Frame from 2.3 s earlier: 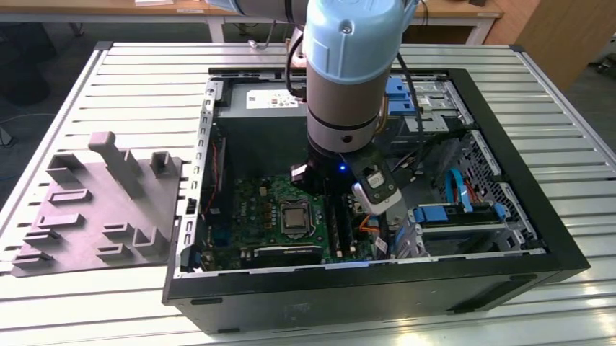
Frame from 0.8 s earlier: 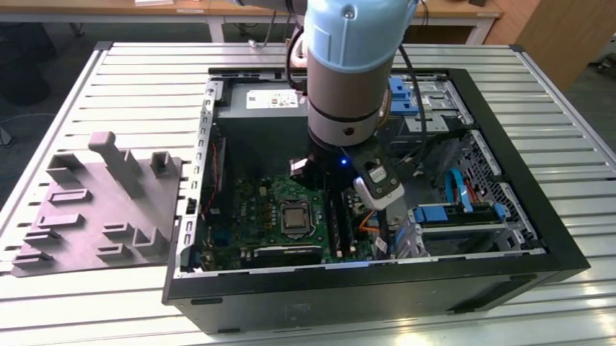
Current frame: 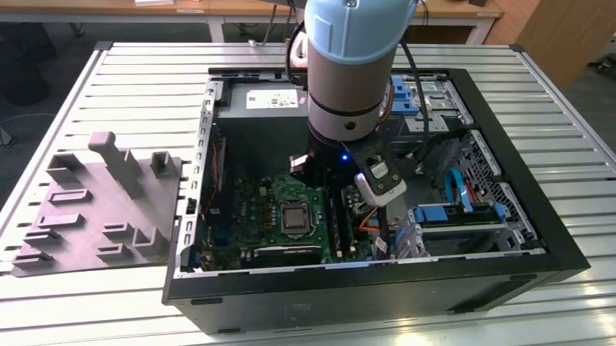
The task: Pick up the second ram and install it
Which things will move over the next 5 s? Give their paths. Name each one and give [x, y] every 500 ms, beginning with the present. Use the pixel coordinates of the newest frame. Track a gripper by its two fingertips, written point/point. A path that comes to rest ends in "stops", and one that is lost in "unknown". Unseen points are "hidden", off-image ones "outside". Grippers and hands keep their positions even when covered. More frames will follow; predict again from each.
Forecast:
gripper: [338, 198]/[333, 199] [338, 198]/[333, 199] [336, 198]/[335, 198] [336, 198]/[335, 198] [336, 198]/[335, 198] [336, 197]/[335, 197] [335, 194]/[335, 194] [335, 191]/[334, 191] [334, 188]/[334, 188] [333, 183]/[333, 183] [333, 182]/[332, 182]

